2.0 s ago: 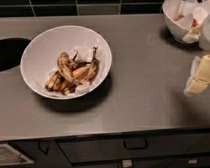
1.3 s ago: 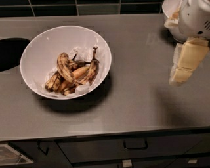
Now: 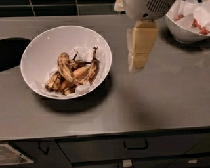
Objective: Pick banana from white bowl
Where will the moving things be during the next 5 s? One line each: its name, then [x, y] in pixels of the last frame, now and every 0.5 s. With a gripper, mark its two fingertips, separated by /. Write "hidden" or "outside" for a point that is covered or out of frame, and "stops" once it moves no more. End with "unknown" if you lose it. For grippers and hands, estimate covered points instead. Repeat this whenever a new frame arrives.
robot gripper: [116, 9]/[134, 71] [94, 6]/[121, 68] [83, 5]/[117, 66] [72, 3]/[111, 63] [61, 1]/[104, 61] [50, 14]/[102, 61] [44, 16]/[99, 60] [36, 24]/[96, 59] [33, 39]/[96, 59] [34, 44]/[96, 60] [32, 46]/[94, 59]

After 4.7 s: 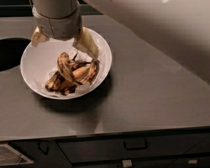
robot gripper: [34, 46]/[96, 60] [31, 47]/[93, 59] [31, 51]/[91, 60] [31, 55]/[90, 61] [34, 57]/[91, 64] [35, 59]/[90, 65] [37, 61]/[82, 65] [38, 62]/[82, 65] [31, 58]/[87, 64] [32, 59]/[88, 64] [33, 59]/[88, 65]

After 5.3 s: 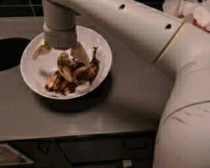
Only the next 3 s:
brown-spotted banana: [67, 69] [66, 70] [66, 70] [66, 71] [65, 73] [64, 76] [60, 77]
robot gripper: [34, 59]/[88, 66] [43, 62]/[82, 66] [52, 65]/[76, 67] [58, 67]/[72, 68] [57, 66]/[72, 68] [55, 65]/[70, 68] [51, 62]/[67, 65]

